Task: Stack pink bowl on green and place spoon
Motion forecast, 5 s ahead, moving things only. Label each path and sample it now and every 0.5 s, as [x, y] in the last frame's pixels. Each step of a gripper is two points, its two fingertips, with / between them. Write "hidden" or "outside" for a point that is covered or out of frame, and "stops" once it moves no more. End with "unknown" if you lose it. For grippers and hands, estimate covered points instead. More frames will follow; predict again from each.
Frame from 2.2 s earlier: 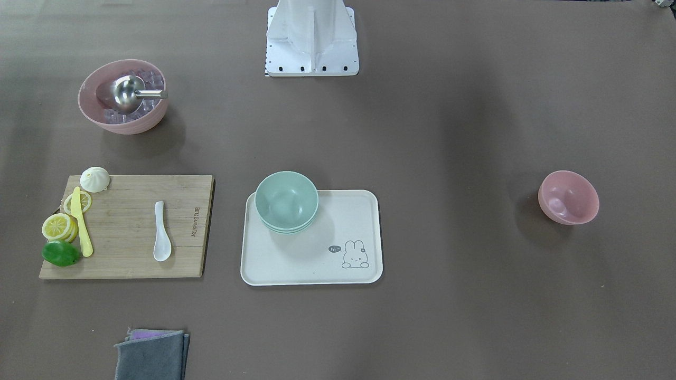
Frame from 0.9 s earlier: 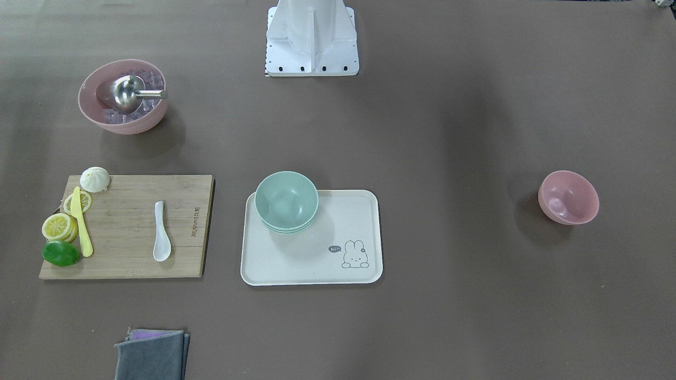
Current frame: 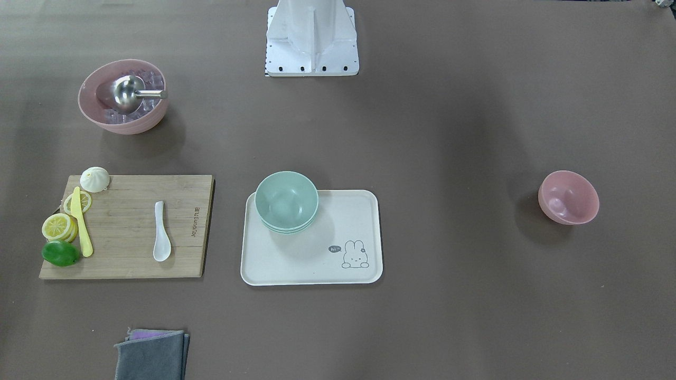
small pink bowl: [568, 197] [568, 197] [568, 197] [568, 197] [567, 197] [565, 196] [552, 199] [478, 186] [387, 169] [322, 162] [308, 175]
robot's left gripper: outside outside/[662, 164] [659, 196]/[620, 186] [634, 207]/[598, 197] [609, 208]/[586, 200] [596, 205]/[591, 204] [585, 205]/[583, 205] [538, 189]/[537, 189] [419, 159]/[418, 159] [343, 160]/[342, 160] [326, 177]/[324, 177]
robot's right gripper: outside outside [9, 179]/outside [15, 180]/outside stops

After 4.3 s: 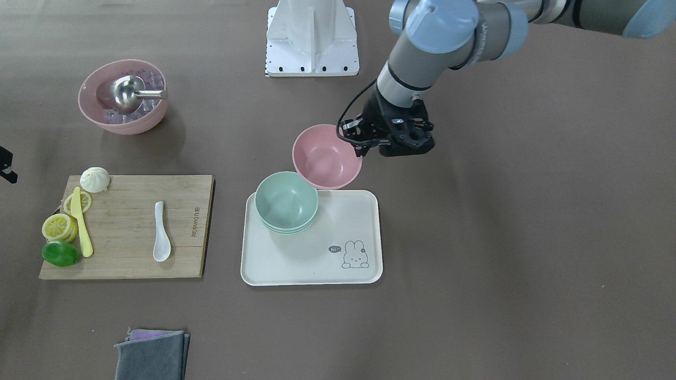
small pink bowl: [327, 157] [313, 171] [298, 184] [287, 194] stops
robot's left gripper: [361, 153]/[359, 153] [328, 175]/[326, 175] [324, 177]/[322, 177] [324, 185]/[322, 185] [322, 186]/[321, 187] [321, 186]/[320, 186] [326, 188]/[311, 190] [367, 181]/[328, 181] [506, 168]/[462, 163] outside/[641, 146] outside
robot's right gripper: [16, 180]/outside [16, 179]/outside [16, 180]/outside [16, 180]/outside [16, 180]/outside [16, 180]/outside [16, 181]/outside [20, 184]/outside [68, 197]/[21, 208] [134, 208]/[90, 216] [168, 218]/[126, 223]

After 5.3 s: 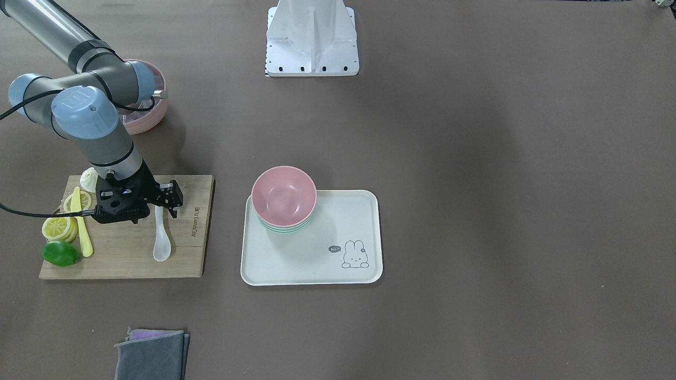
white soup spoon: [162, 233] [161, 234] [162, 235] [174, 232] [211, 219] [248, 206] [276, 195] [285, 193] stops
robot's right gripper: [176, 220]/[137, 224] [174, 221]/[149, 224] [166, 223]/[158, 224] [173, 225]/[165, 226] [204, 221]/[195, 221] [259, 202]/[250, 202] [286, 183]/[277, 183] [293, 184]/[282, 183] [300, 191]/[257, 188] [209, 229]/[158, 229] [33, 237]/outside

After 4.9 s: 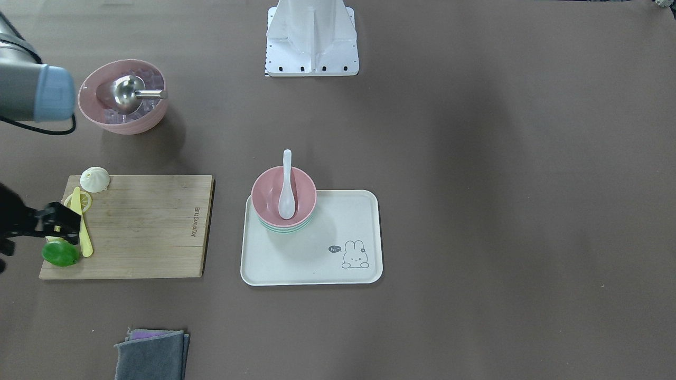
robot's right gripper: [78, 241]/[18, 249] outside outside outside outside outside outside outside outside outside outside

